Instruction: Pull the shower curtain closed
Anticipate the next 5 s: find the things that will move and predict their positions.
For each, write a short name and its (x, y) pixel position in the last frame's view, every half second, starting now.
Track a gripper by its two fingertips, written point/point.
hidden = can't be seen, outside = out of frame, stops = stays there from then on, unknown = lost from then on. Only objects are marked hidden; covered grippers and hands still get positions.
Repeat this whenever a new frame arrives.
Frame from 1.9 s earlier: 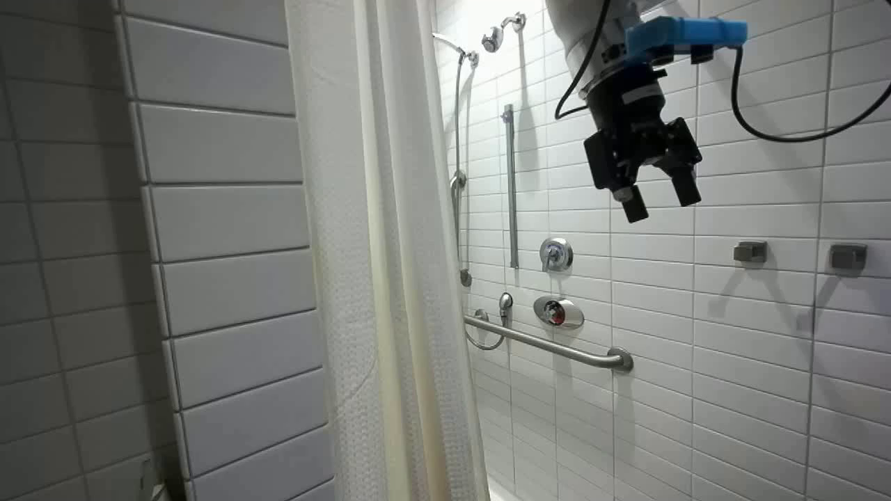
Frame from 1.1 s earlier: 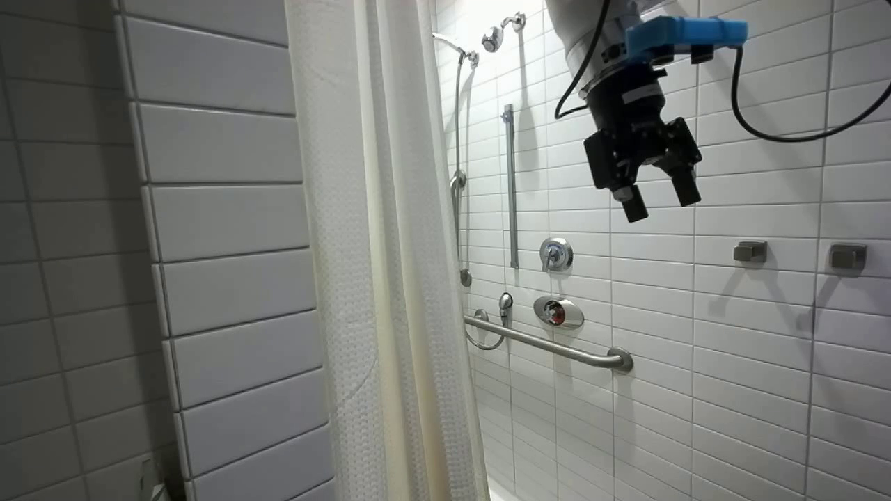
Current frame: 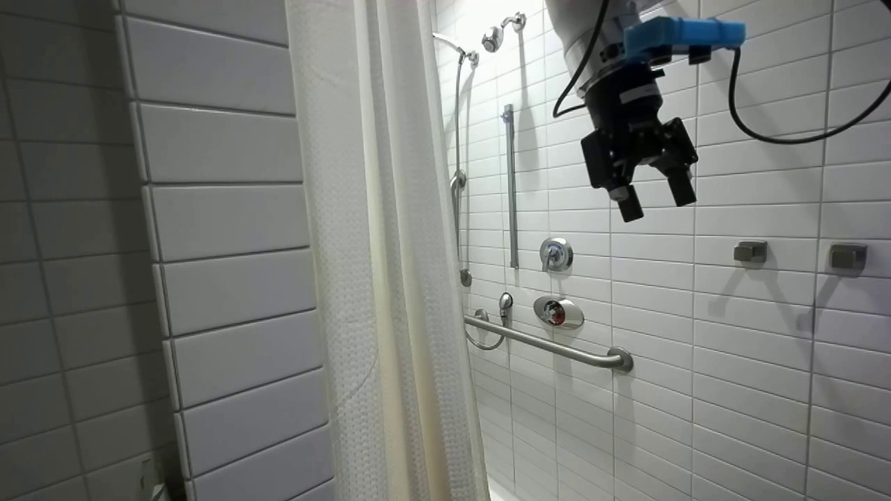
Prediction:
gripper: (684, 207)/(638, 222) (673, 202)/(622, 207) (626, 194)/(575, 192) (610, 191)/(560, 189) (610, 190)/(560, 189) (608, 191)/(557, 189) (574, 193)/(525, 177) (541, 193)/(494, 171) (508, 173)/(459, 152) (484, 158)/(441, 139) (466, 160)/(424, 143)

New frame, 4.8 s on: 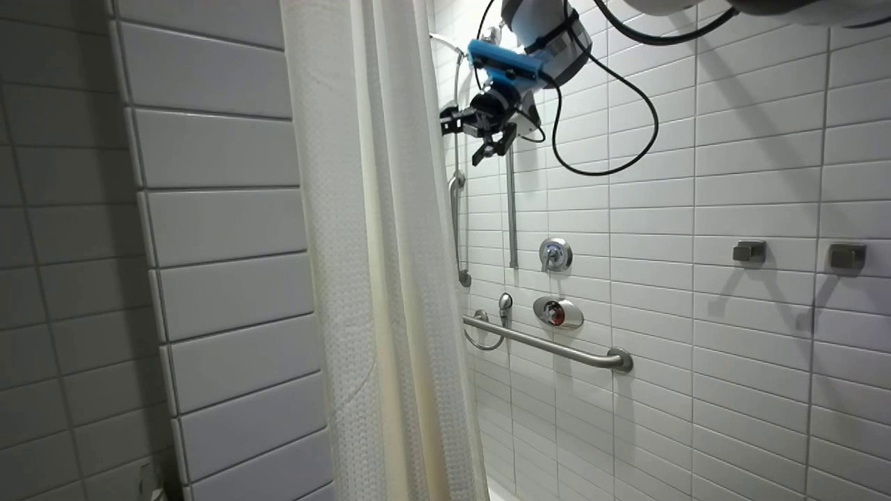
white shower curtain: (386, 245) (386, 245) (386, 245) (385, 245) (380, 245) (383, 245) (385, 246) (389, 247) (398, 248) (407, 249) (416, 249)
gripper: (473, 161)/(432, 143) (458, 160)/(417, 145) (459, 175)/(421, 169) (458, 179)/(419, 180) (452, 169)/(406, 171) (445, 179)/(423, 181) (442, 184)/(441, 185) (456, 182)/(455, 182) (478, 173)/(477, 173) (491, 172)/(490, 172) (515, 160)/(515, 160)

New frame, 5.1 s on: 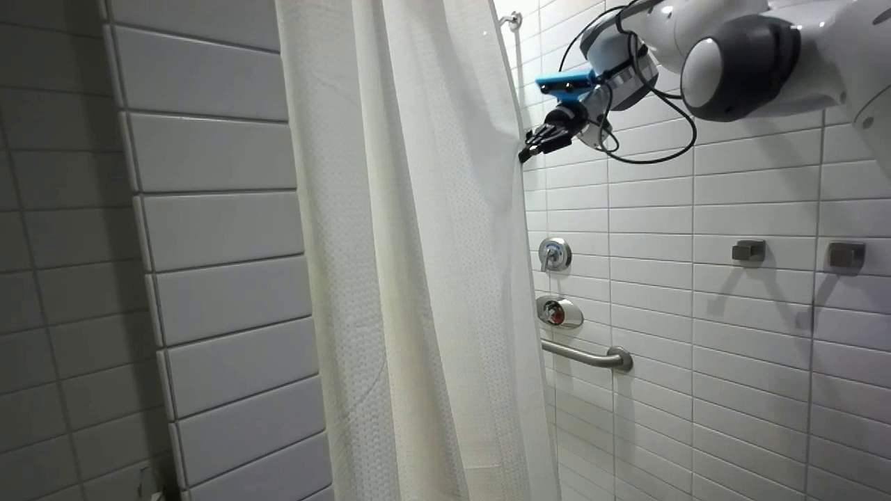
gripper: (519, 158)/(518, 158) (536, 157)/(536, 157) (544, 161)/(543, 161) (555, 163)/(554, 163) (558, 156)/(549, 154) (555, 144)/(526, 136) (540, 122)/(498, 113) (533, 117)/(490, 112) (531, 102)/(491, 98) (527, 83)/(487, 81) (534, 103)/(494, 105)

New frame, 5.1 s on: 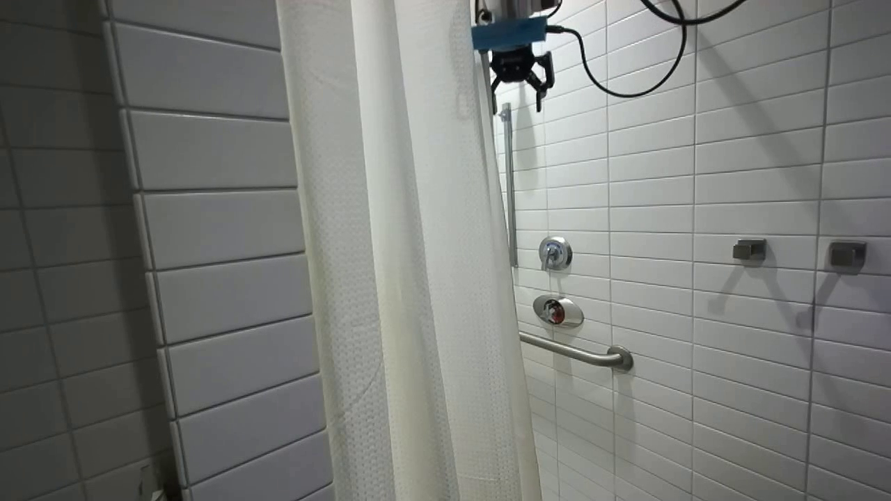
white shower curtain: (408, 253) (423, 247) (431, 245) (424, 245) stops
gripper: (539, 111)/(498, 113) (574, 121)/(528, 124) (623, 115)/(572, 116) (627, 126)/(572, 131) (621, 127)/(565, 135) (610, 136)/(554, 145) (583, 150)/(531, 153) (563, 159)/(513, 157) (548, 163)/(501, 157) (537, 169)/(505, 163) (523, 170)/(516, 169)

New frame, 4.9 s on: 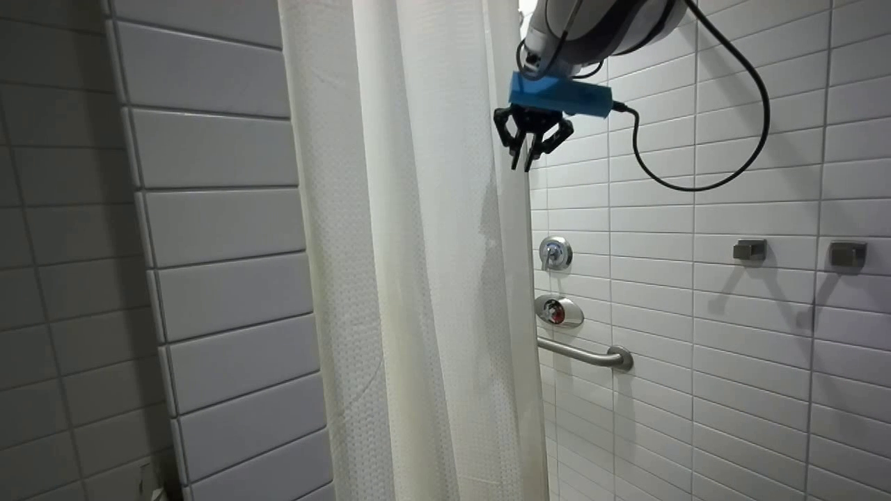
gripper: (526, 170)/(514, 168) (530, 170)/(513, 168) (552, 172)/(511, 165) (550, 181)/(514, 175) (536, 184)/(527, 182) (533, 183)/(532, 183) (542, 181)/(521, 177) (536, 161)/(496, 145) (523, 163)/(498, 152) (511, 161)/(508, 159) (526, 161)/(525, 161)

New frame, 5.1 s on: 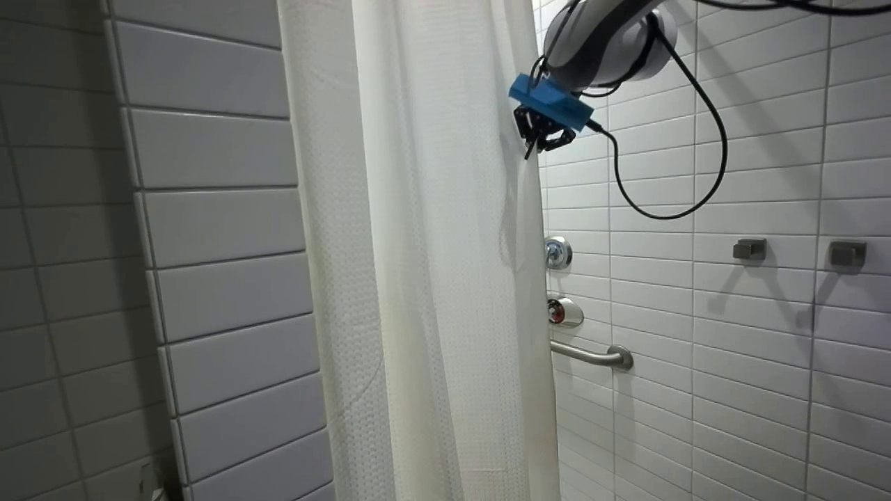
white shower curtain: (426, 244) (433, 244) (436, 244) (442, 244) (450, 244) (456, 244) (464, 244) stops
gripper: (529, 160)/(528, 160) (540, 162)/(540, 162) (548, 162)/(547, 162) (562, 162)/(561, 162) (578, 162)/(578, 162) (587, 162)/(586, 162) (597, 162)/(596, 162) (603, 163)/(603, 162) (609, 163)/(609, 162) (611, 170)/(607, 166) (617, 180)/(603, 167)

